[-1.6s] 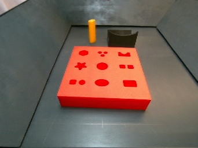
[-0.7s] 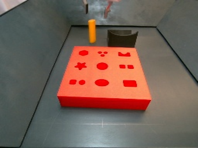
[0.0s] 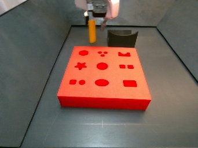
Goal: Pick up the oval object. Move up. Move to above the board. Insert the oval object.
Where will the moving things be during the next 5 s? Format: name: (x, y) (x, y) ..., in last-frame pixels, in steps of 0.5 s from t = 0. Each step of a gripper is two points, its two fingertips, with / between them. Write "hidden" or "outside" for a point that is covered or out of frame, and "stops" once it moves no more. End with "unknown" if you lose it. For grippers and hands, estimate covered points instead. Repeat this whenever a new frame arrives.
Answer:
orange oval peg: (92, 31) (91, 31) (90, 30) (90, 30) (89, 25) (90, 17) (92, 3) (92, 0) hidden hidden hidden
gripper: (102, 31)/(88, 25) (99, 31)/(85, 26) (95, 30)/(89, 28) (93, 30)/(88, 27) (94, 29)/(88, 26) (95, 16)/(88, 14) outside outside outside outside outside

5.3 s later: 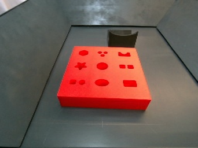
orange oval peg: hidden (96, 4) (111, 23) (114, 38) (109, 46) (108, 49) (106, 50) (105, 51) (104, 51) stops
gripper: outside outside (120, 19)/(104, 19) (122, 36)/(108, 36) (117, 44)/(103, 44) (115, 47)/(102, 46) (114, 48)/(101, 48) (112, 51)/(98, 50) stops

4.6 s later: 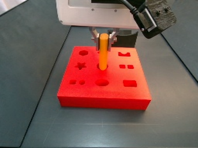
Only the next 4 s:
orange oval peg: (103, 52) (103, 51) (104, 50) (103, 50) (103, 51) (103, 52) (104, 52) (100, 58) (103, 65)
red board with shaped holes: (104, 77) (104, 77) (104, 77) (104, 77) (104, 77) (104, 77) (104, 77) (101, 78) (103, 81)
gripper: (111, 50)/(98, 50) (112, 50)/(99, 49) (112, 50)/(99, 49) (111, 49)/(99, 47) (111, 50)/(98, 49) (112, 51)/(99, 49) (111, 51)/(98, 50) (107, 57)/(95, 55) (110, 65)/(98, 64)

